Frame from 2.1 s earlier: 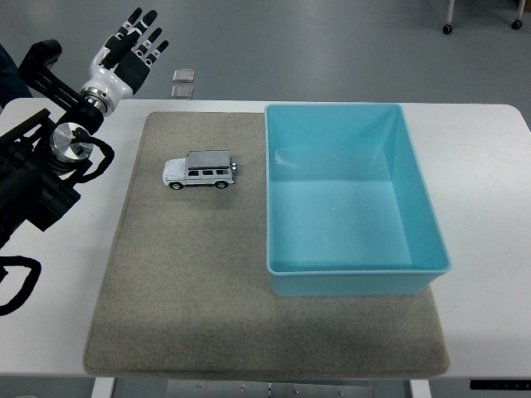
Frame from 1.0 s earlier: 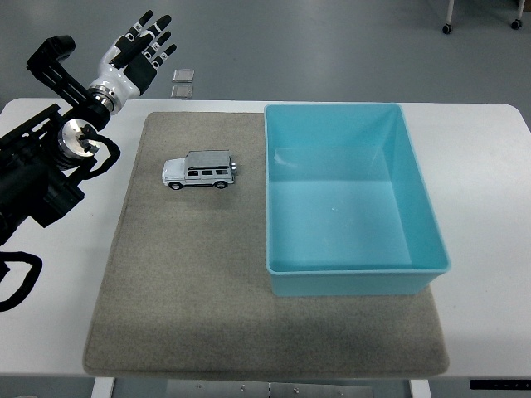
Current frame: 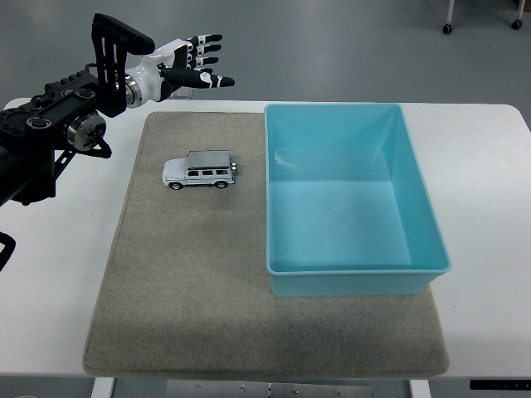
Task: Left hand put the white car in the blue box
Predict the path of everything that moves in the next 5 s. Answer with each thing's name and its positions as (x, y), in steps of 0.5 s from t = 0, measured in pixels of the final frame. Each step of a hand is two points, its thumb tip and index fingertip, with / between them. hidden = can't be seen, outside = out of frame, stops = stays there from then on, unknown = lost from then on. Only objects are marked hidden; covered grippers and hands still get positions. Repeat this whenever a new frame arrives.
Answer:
white toy car: (200, 170) (200, 170) (200, 170) (200, 170) (200, 170) (200, 170) (200, 170) (198, 171) (196, 173) (198, 158) (206, 115)
black and white robot hand: (232, 82)/(221, 37) (221, 108)/(221, 56) (209, 132)/(220, 81) (210, 146)/(232, 98) (209, 168)/(243, 124) (198, 186)/(236, 144) (193, 191)/(230, 148) (195, 185)/(225, 150) (197, 177)/(217, 155) (201, 160)/(220, 141) (209, 117)/(228, 96)

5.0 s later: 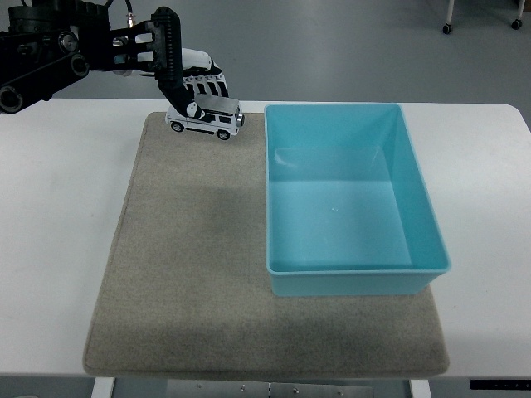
white toy car: (205, 116) (234, 80) (285, 108) (316, 141) (317, 166) (313, 181) stops
black and white robot hand: (207, 119)/(227, 98) (236, 83)/(254, 59) (285, 112)/(307, 88) (316, 144)/(339, 122) (315, 169)/(342, 138) (311, 184)/(346, 141) (311, 168)/(347, 118) (290, 108)/(322, 45) (238, 78)/(247, 10) (195, 41)/(161, 0) (169, 24)/(138, 1)

